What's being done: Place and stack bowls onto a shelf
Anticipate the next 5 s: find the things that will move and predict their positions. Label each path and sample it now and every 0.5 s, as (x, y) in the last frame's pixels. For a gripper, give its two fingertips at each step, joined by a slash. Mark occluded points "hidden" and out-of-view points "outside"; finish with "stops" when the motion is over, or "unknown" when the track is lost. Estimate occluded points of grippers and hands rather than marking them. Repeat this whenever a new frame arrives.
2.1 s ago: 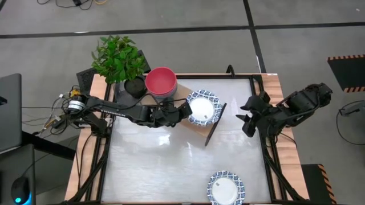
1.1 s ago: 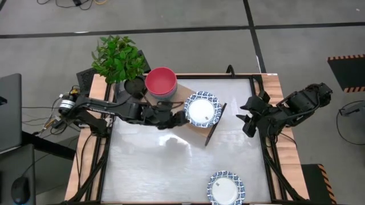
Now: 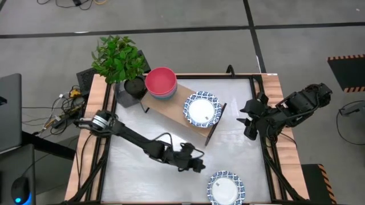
blue patterned paper plate: (226, 190) (226, 190) (226, 190) (226, 189) (225, 188) (223, 183) (219, 151) (212, 115) (207, 105) stops
robot's left gripper: (201, 165)/(205, 166) (208, 172)/(213, 175) (213, 182)/(217, 185) (215, 183)/(216, 184) (218, 183)/(218, 183) (213, 177)/(213, 177) (207, 147)/(207, 147) (194, 105)/(194, 105) (198, 104)/(198, 104) (197, 109)/(197, 109) (191, 103)/(191, 103)

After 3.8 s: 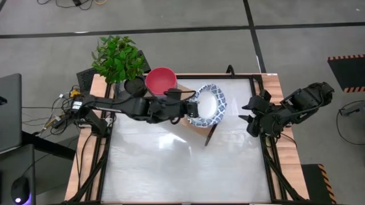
robot's left gripper: (197, 104)/(197, 104) (198, 108)/(198, 108) (195, 106)/(195, 106) (189, 105)/(189, 105) (188, 107)/(188, 107) (192, 109)/(192, 109) (189, 109)/(189, 109) (189, 113)/(191, 112) (190, 120)/(193, 118) (185, 121)/(188, 119) (176, 121)/(175, 122)

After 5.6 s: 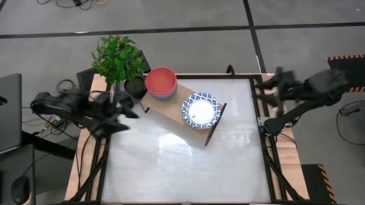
robot's left gripper: (141, 117)/(132, 126) (120, 111)/(112, 120) (127, 122)/(118, 130) (137, 127)/(131, 134) (141, 127)/(137, 135) (142, 133)/(139, 141) (143, 131)/(140, 139) (146, 130)/(144, 138) (143, 125)/(141, 134) (142, 118)/(142, 126) (142, 127)/(140, 136)
robot's right gripper: (250, 96)/(251, 87) (264, 91)/(263, 84) (254, 102)/(253, 97) (243, 116)/(242, 109) (231, 125)/(230, 118) stops

